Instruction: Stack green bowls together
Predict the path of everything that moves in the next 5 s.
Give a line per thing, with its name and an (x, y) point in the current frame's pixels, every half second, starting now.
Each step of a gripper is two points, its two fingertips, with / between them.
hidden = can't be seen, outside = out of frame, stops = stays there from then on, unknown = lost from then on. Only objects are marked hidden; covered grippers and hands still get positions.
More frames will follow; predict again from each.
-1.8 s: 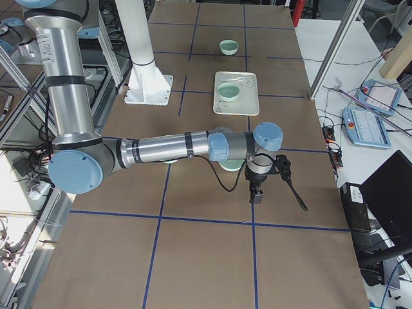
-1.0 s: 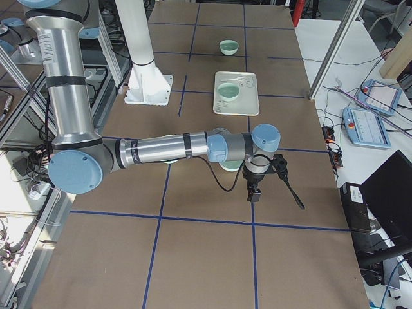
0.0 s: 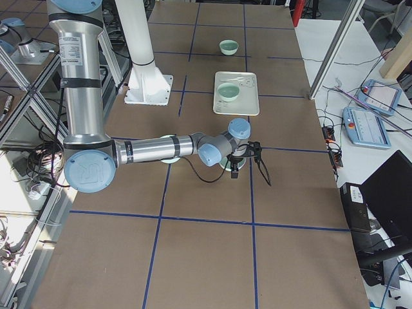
green bowl: (232, 160) (232, 160) (233, 154) (233, 131) (231, 93) (229, 88) (228, 86) (228, 88) hidden hidden hidden
robot's left gripper: outside outside outside outside outside outside outside outside outside outside (234, 16)/(232, 20)
robot's right gripper: (233, 159)/(233, 176) (231, 165)/(231, 178) (232, 168)/(232, 169) (234, 130)/(234, 131) (226, 96)/(226, 97) (221, 90)/(221, 91) (223, 92)/(223, 92) (225, 93)/(225, 94) (226, 95)/(225, 95) (228, 90)/(225, 97) (238, 88)/(233, 101)

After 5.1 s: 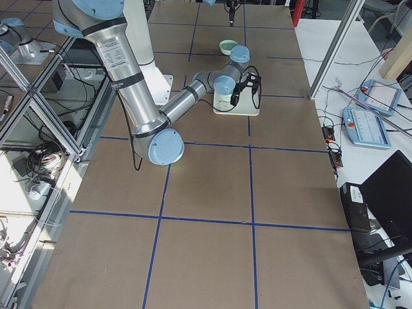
green bowl: (229, 47) (229, 47) (229, 48) (230, 49) (236, 54) (236, 68) (231, 83) (230, 85) stops
robot's left gripper: (233, 20)/(231, 24) (231, 32)/(231, 37) (229, 38)/(228, 43) (228, 42)/(228, 43) (237, 49)/(237, 49) (233, 67)/(233, 68) (227, 79)/(227, 79) (226, 79)/(227, 80) (226, 79)/(227, 80) (225, 67)/(227, 71) (236, 37)/(234, 42)
robot's right gripper: (240, 91)/(234, 104) (242, 109)/(237, 123) (241, 112)/(237, 127) (242, 120)/(239, 135) (242, 131)/(239, 147) (241, 135)/(239, 151) (241, 135)/(239, 151) (241, 135)/(239, 151) (241, 134)/(239, 150) (242, 134)/(240, 151) (244, 148)/(245, 166)

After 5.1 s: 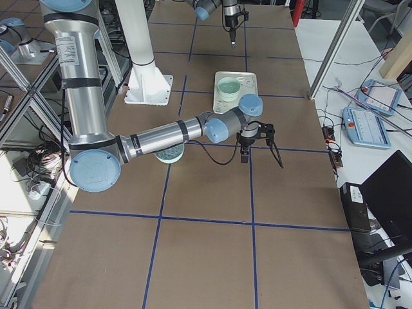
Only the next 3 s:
robot's left gripper: (237, 32)/(236, 37) (244, 2)/(238, 8) outside outside stops
robot's right gripper: (245, 151)/(246, 169) (247, 173)/(251, 193) (244, 189)/(249, 211) (248, 187)/(254, 209) (248, 187)/(254, 208) (247, 185)/(252, 206) (248, 183)/(253, 204)

